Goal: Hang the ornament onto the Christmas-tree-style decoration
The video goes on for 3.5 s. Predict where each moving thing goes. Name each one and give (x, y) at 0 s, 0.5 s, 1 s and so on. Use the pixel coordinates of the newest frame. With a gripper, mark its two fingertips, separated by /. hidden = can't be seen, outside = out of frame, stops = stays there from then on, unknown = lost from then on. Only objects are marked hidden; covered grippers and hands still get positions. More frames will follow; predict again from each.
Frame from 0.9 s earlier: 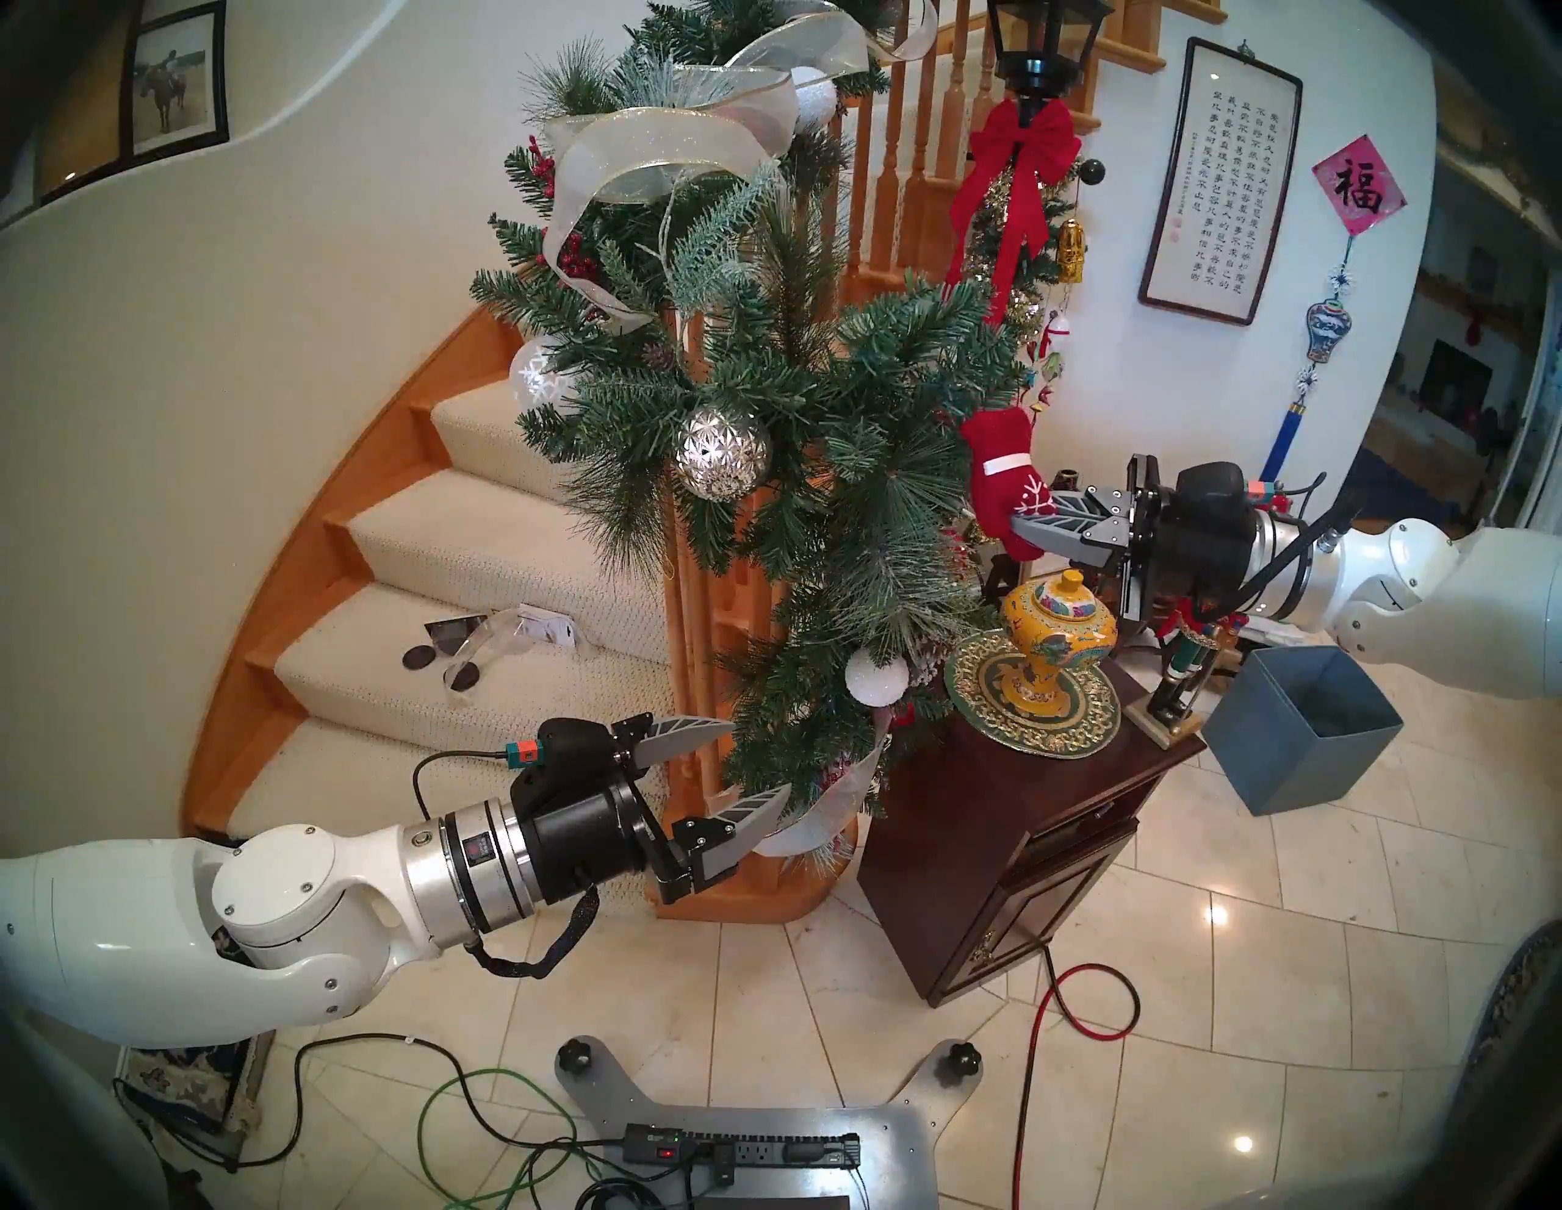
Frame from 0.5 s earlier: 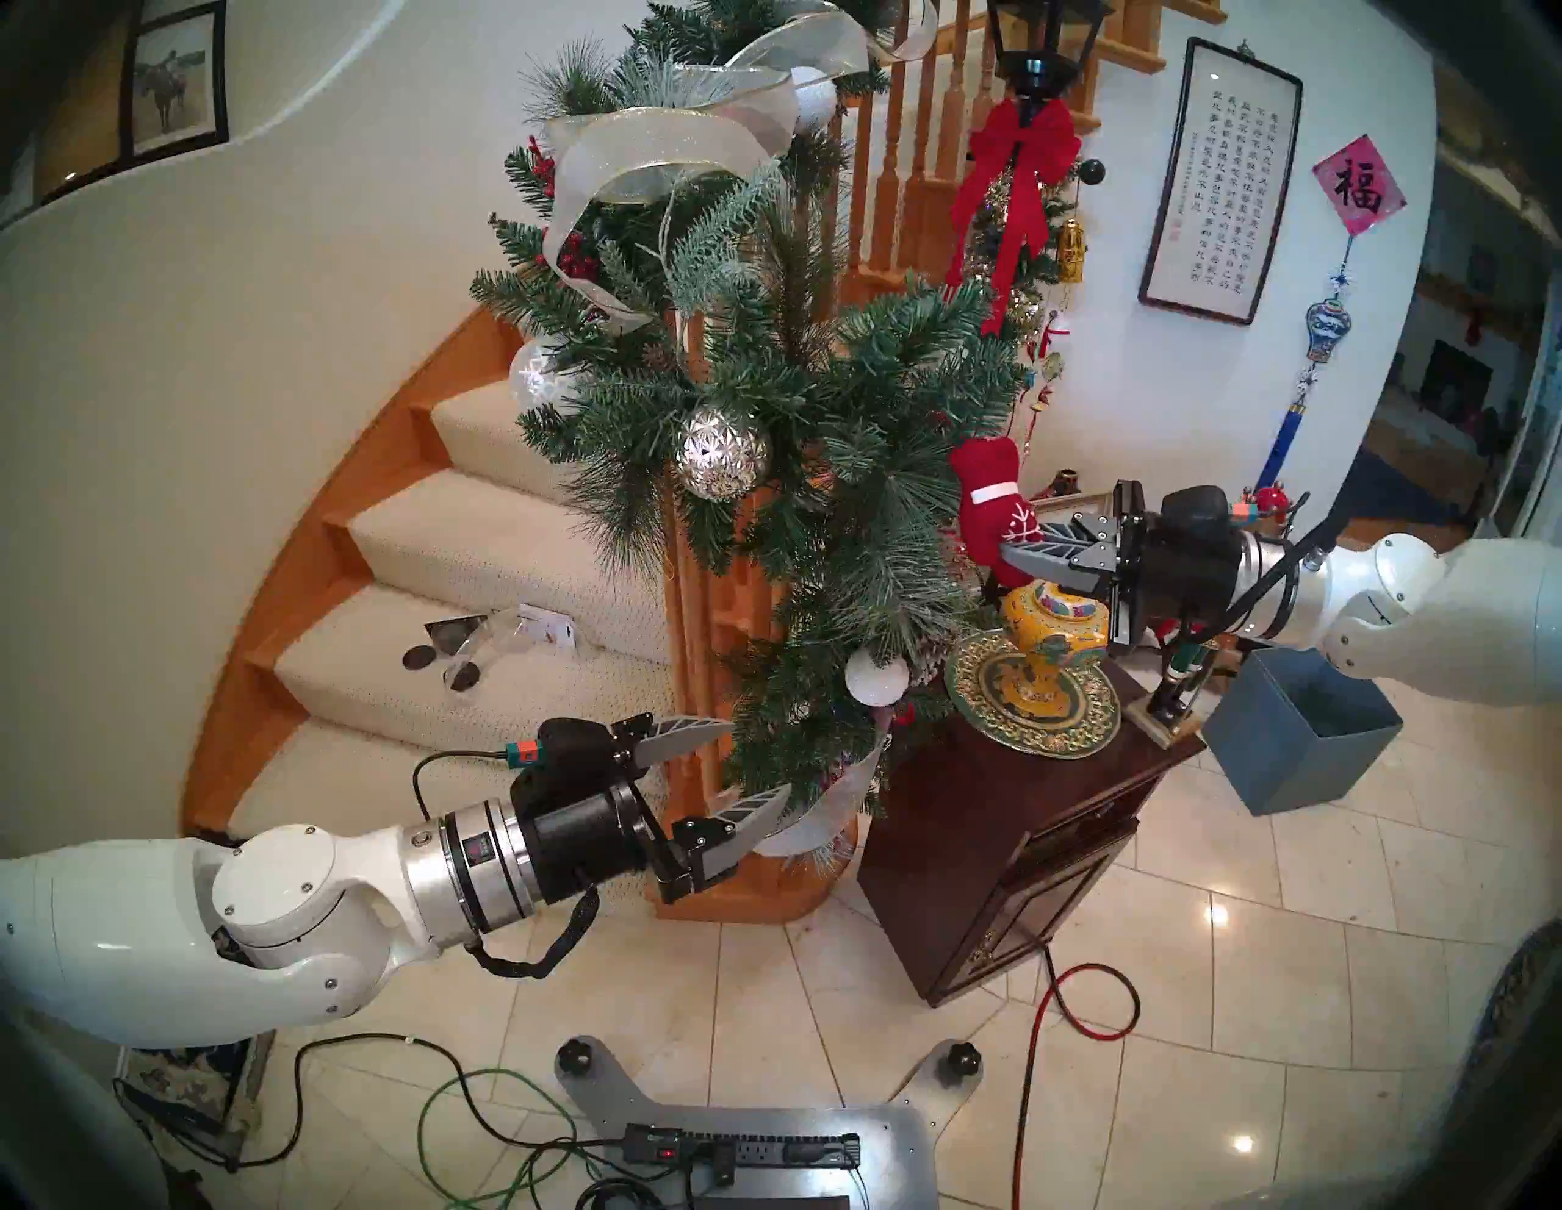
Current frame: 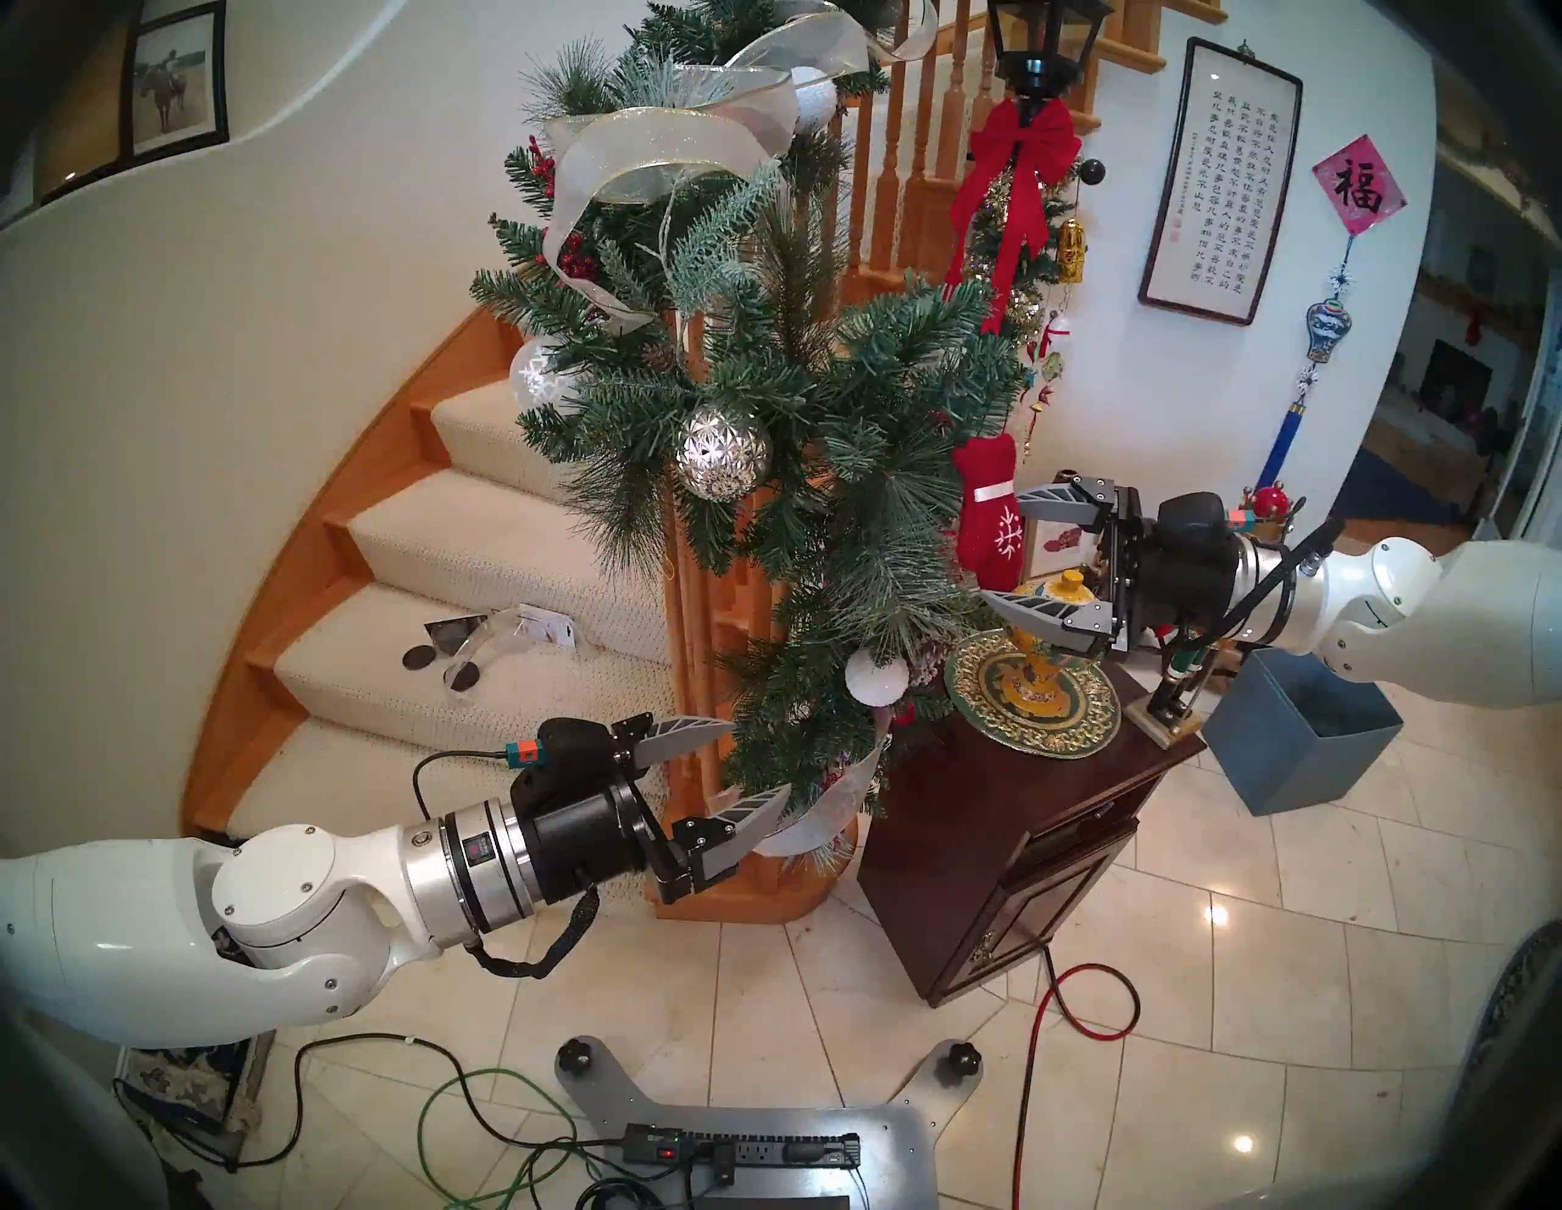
robot's right gripper: (1048, 520)/(1041, 595) (1076, 545)/(1067, 625) (1114, 578)/(1101, 656) (1157, 607)/(1142, 685) (1197, 655)/(1184, 728) (1231, 696)/(1215, 761) (1261, 694)/(1245, 757) (1285, 680)/(1267, 742)

